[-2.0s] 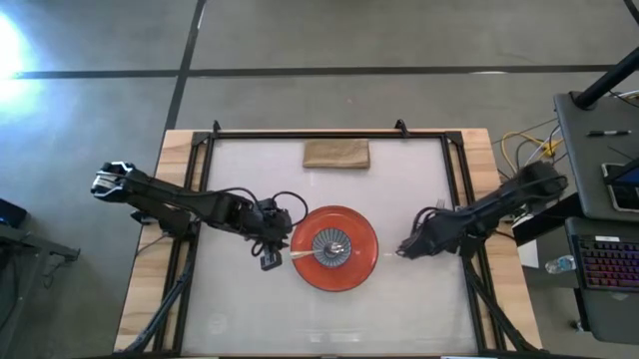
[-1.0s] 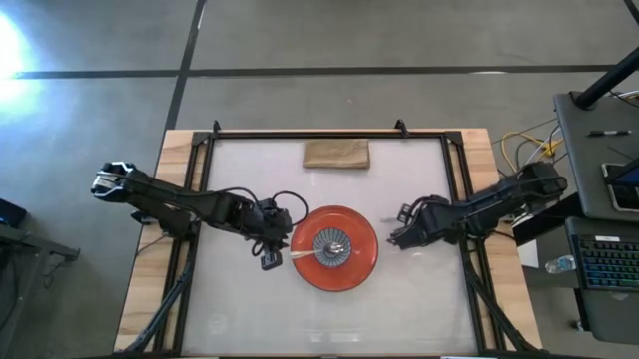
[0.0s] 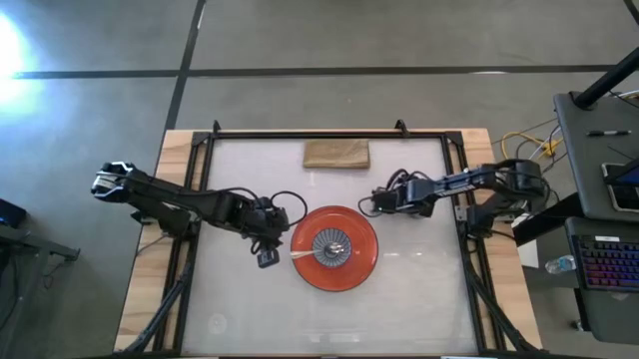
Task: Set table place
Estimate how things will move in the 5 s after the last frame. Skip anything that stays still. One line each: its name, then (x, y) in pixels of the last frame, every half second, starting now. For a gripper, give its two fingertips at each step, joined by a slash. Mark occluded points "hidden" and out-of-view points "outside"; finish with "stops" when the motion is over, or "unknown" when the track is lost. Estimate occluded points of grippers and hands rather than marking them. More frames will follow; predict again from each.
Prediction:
silver fork: (397, 204) (399, 213) (401, 222) (403, 232) (406, 251) (409, 271) (411, 283) (411, 284) (411, 282) (404, 268) (396, 251)
robot's right gripper: (395, 200)/(401, 202) (395, 223)/(401, 223) (403, 224)/(409, 226) (391, 224)/(396, 224) (397, 252)/(402, 253) (407, 274)/(413, 274) (417, 286)/(418, 286) (434, 306)/(434, 306) (439, 294)/(440, 294) (430, 270)/(430, 270) (415, 244)/(416, 244)

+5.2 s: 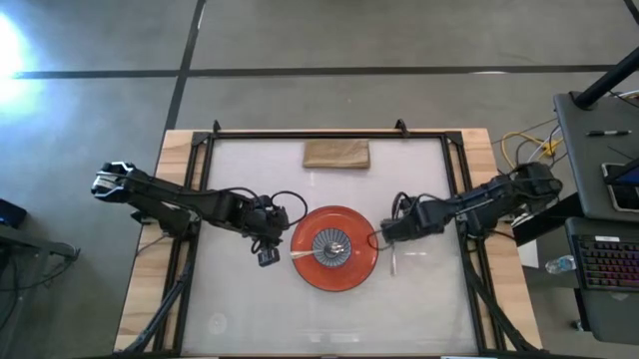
robot's right gripper: (405, 229)/(405, 229) (399, 223)/(399, 223) (401, 245)/(401, 245) (399, 260)/(399, 260) (394, 264)/(394, 264) (391, 265)/(391, 265) (388, 265)/(388, 265) (389, 265)/(390, 265) (392, 266)/(392, 266) (391, 269)/(391, 269) (390, 261)/(390, 261)

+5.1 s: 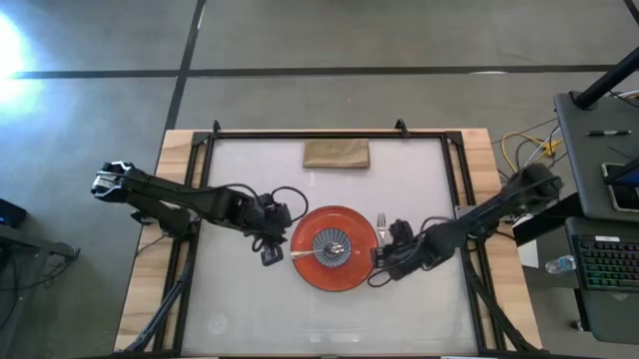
robot's left gripper: (285, 234)/(287, 240) (280, 244)/(274, 251) (243, 200)/(239, 208) (250, 211)/(247, 216) (247, 214)/(245, 219) (255, 219)/(253, 223) stops
robot's right gripper: (385, 255)/(385, 255) (384, 250)/(384, 250) (416, 207)/(416, 207) (423, 209)/(423, 209) (415, 209)/(415, 209) stops

